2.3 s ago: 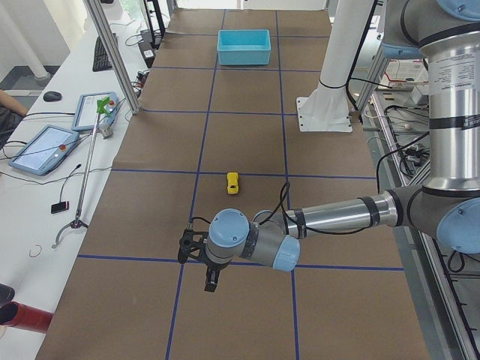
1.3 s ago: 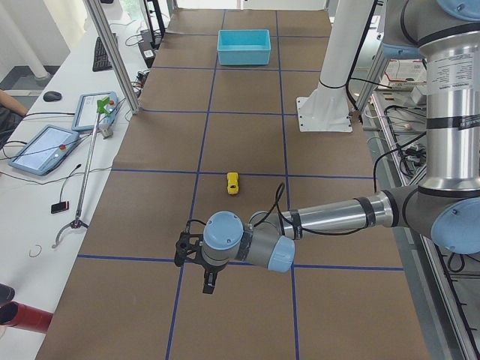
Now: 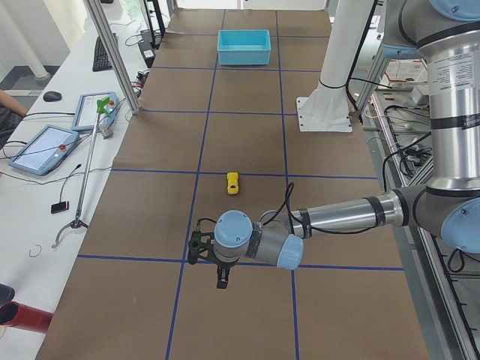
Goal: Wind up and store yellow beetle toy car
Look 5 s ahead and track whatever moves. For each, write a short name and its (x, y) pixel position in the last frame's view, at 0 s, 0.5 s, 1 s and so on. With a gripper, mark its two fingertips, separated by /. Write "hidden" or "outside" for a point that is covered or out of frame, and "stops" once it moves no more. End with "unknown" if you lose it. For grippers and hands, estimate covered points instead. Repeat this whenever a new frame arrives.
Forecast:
robot's left gripper: (220, 280)/(224, 252) (208, 243)/(218, 221) (214, 198)/(228, 183) (224, 171)/(243, 163) (226, 168)/(245, 163) (219, 167)/(240, 168) (218, 172)/(238, 173) (217, 179)/(237, 179) (218, 181)/(238, 182) (221, 182)/(240, 182) (224, 183)/(242, 183)

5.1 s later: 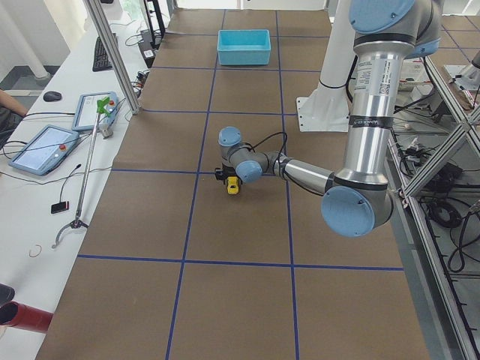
yellow beetle toy car: (233, 183) (236, 171) (239, 160) (243, 148) (245, 151) (248, 156) (249, 161) (250, 165) (251, 168) (251, 171) (251, 175)
robot's left gripper: (225, 183)/(242, 183) (228, 182)/(238, 182) (230, 164)/(239, 165) (239, 147)/(248, 148) (244, 149)/(252, 150) (246, 157)/(255, 158) (245, 160)/(254, 161) (245, 165)/(255, 165) (247, 169)/(257, 169) (248, 172)/(258, 173) (247, 175)/(257, 176)

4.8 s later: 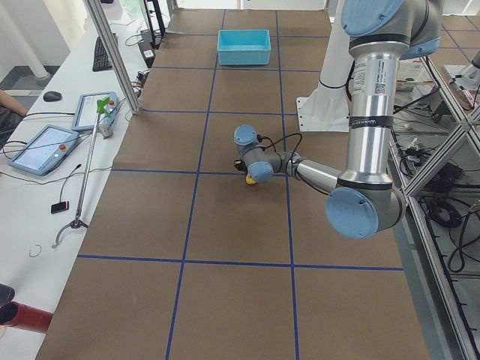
yellow beetle toy car: (251, 173) (251, 177) (252, 180) (252, 184) (252, 187) (253, 190) (253, 193) (254, 197) (254, 199) (255, 202) (256, 206)
robot's left gripper: (247, 174)/(257, 175) (247, 178)/(257, 178) (248, 181)/(257, 181) (248, 184)/(258, 185) (249, 186)/(258, 187) (249, 189)/(259, 189) (249, 194)/(259, 195) (250, 198)/(260, 199) (251, 199)/(261, 201) (251, 202)/(261, 204) (252, 206)/(262, 207)

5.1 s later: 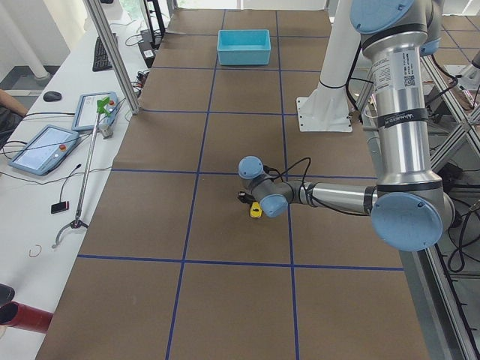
yellow beetle toy car: (256, 206) (256, 211) (257, 216) (257, 219) (257, 221) (257, 223) (260, 209) (267, 183) (276, 147) (285, 112) (290, 89)
robot's left gripper: (252, 206)/(262, 207) (253, 211)/(264, 212) (253, 216)/(264, 217) (253, 218)/(264, 220) (252, 221)/(263, 222) (253, 223)/(263, 224) (251, 224)/(264, 227) (243, 224)/(264, 230) stops

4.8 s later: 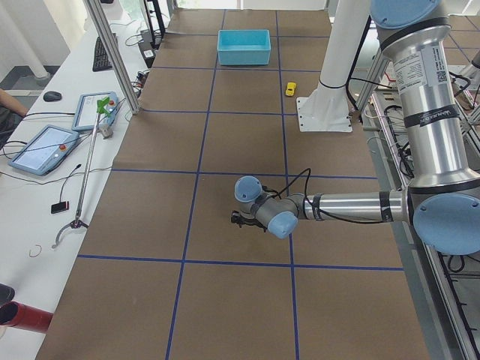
robot's left gripper: (242, 226)/(264, 231) (242, 227)/(264, 230) (237, 236)/(260, 230) (238, 250)/(253, 230) (241, 255)/(244, 230) (240, 257)/(240, 231) (243, 269)/(241, 242) (243, 277)/(239, 249) stops
robot's right gripper: (245, 9)/(243, 3) (244, 9)/(243, 3) (243, 7)/(242, 2) (243, 5)/outside (243, 4)/outside (243, 5)/outside (240, 14)/(236, 8) (235, 12)/(228, 6) (244, 24)/(232, 21) (259, 30)/(244, 30) (270, 36)/(255, 38)

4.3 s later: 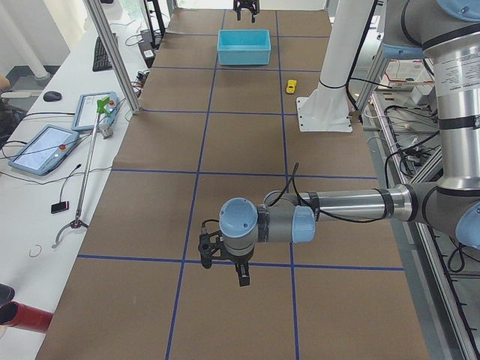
yellow beetle toy car: (291, 86) (291, 86) (291, 86) (291, 86) (291, 86) (291, 86) (291, 86) (290, 86) (288, 84) (280, 77) (252, 55)
robot's right gripper: (252, 27)/(238, 25) (264, 31)/(248, 32) (276, 44)/(260, 46) (282, 65)/(266, 66) (288, 77)/(272, 75) (295, 83)/(280, 80) (297, 88)/(283, 85) (297, 91)/(283, 89) (295, 92)/(285, 90) (283, 84)/(275, 83) (254, 63)/(247, 60)

